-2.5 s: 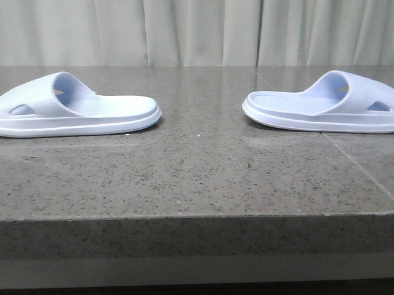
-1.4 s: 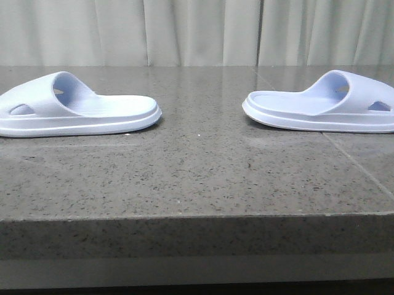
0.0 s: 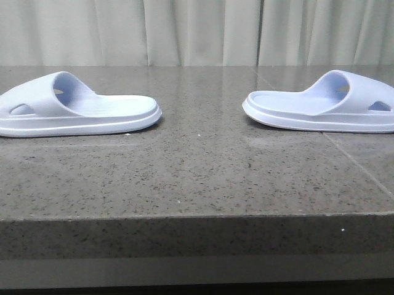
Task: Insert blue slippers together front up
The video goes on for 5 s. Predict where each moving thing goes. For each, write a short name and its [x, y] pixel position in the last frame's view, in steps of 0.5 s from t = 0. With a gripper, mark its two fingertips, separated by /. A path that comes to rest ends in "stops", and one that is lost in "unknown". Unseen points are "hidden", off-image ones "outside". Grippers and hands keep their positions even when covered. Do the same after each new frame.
light blue slipper: [74, 109] [74, 109] [74, 109] [74, 109] [74, 109] [74, 109] [74, 108] [75, 105] [88, 100] [117, 93] [129, 90]
robot's left gripper: outside outside outside outside outside outside outside/[6, 108] outside outside/[2, 56] [55, 54]/[58, 51] [53, 57]/[56, 53]

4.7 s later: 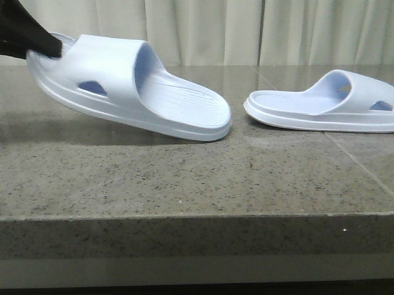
light blue slipper: [129, 90] [128, 91] [128, 91] [127, 92] [127, 92] [131, 88] [142, 93] [171, 101] [171, 113] [165, 119] [159, 119]
light blue slipper: [328, 106] [328, 106] [328, 106] [327, 106] [326, 106] [362, 70] [356, 44] [317, 63] [271, 88] [219, 96] [202, 97]
robot's left gripper: [54, 55]/[57, 51] [52, 58]/[55, 55] [52, 58]/[55, 55] [52, 58]/[55, 55] [52, 59]/[55, 55] [55, 55]/[58, 51] [68, 71]/[71, 67] [94, 75]/[97, 72] [96, 104]/[99, 101] [92, 114]/[96, 111] [90, 115]/[93, 112]
robot's right gripper: outside outside outside outside outside outside outside outside [343, 71]/[349, 77] [276, 101]/[282, 106] [262, 95]/[268, 100]

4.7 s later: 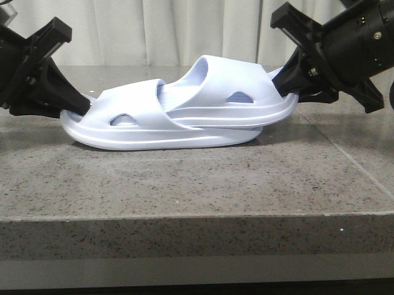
light blue slipper: [160, 119] [158, 119] [170, 120] [182, 119] [184, 116] [181, 118] stops
light blue slipper: [204, 98] [200, 97] [219, 96] [237, 95] [239, 93] [233, 94] stops
robot's left gripper: [90, 115]/[93, 112] [89, 115]/[92, 112] [89, 114]/[93, 111] [105, 110]/[108, 106] [104, 104]/[107, 100] [93, 115]/[112, 96] [18, 67]/[51, 58] outside outside outside outside
robot's right gripper: [265, 96]/[271, 101] [260, 94]/[265, 99] [263, 85]/[273, 93] [338, 77]/[373, 96] [386, 36]/outside [385, 36]/outside outside outside outside outside outside

